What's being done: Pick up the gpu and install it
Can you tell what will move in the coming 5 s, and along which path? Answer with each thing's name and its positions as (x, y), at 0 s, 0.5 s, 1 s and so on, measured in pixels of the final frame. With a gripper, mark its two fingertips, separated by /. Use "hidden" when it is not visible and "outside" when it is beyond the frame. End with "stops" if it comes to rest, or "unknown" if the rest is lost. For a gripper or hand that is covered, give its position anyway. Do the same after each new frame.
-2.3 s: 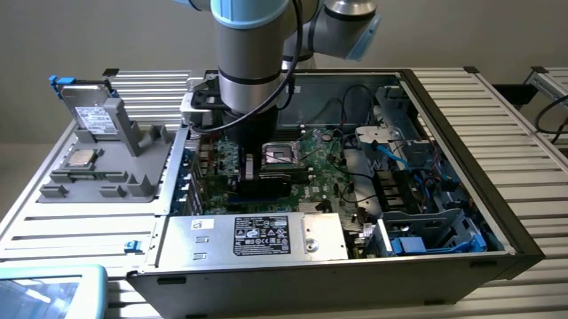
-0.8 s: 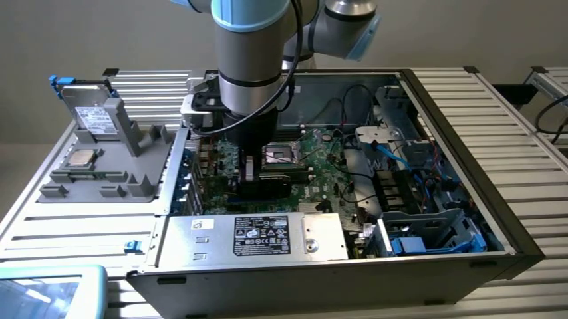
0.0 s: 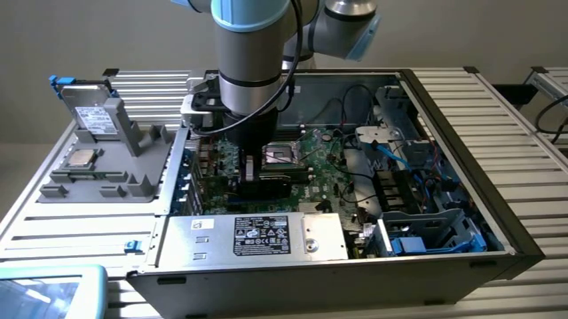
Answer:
gripper: (251, 182)/(251, 190) (251, 182)/(251, 190) (251, 182)/(251, 190) (251, 176)/(250, 195) (251, 169)/(250, 194) (250, 161)/(249, 185) (250, 159)/(249, 175) (249, 165)/(249, 170) stops

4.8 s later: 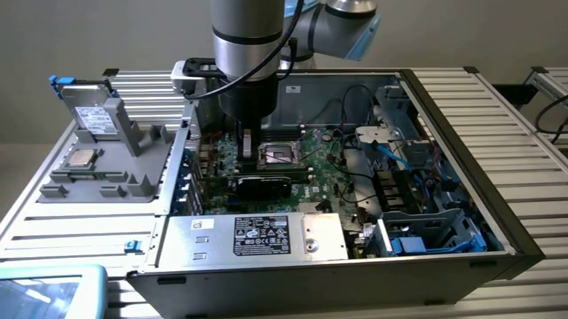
gripper: (249, 167)/(249, 168) (249, 167)/(249, 168) (245, 167)/(245, 168) (238, 169)/(238, 170) (236, 171)/(236, 172) (235, 172)/(235, 173) (234, 172)/(234, 173) (233, 173)/(233, 174) stops

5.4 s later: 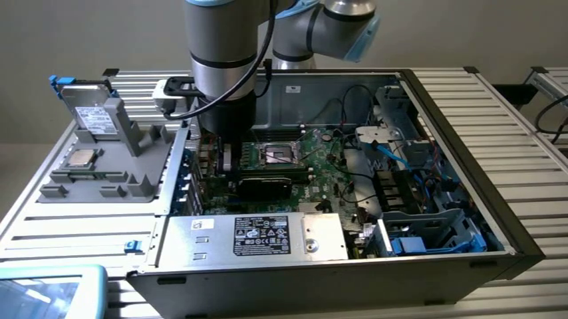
gripper: (233, 178)/(233, 179) (234, 178)/(233, 179) (233, 178)/(233, 179) (234, 179)/(234, 180) (234, 176)/(234, 177) (233, 173)/(232, 174) (239, 173)/(239, 174) (253, 173)/(253, 173) (266, 172)/(266, 173) (274, 172)/(274, 173) (277, 172)/(277, 173)

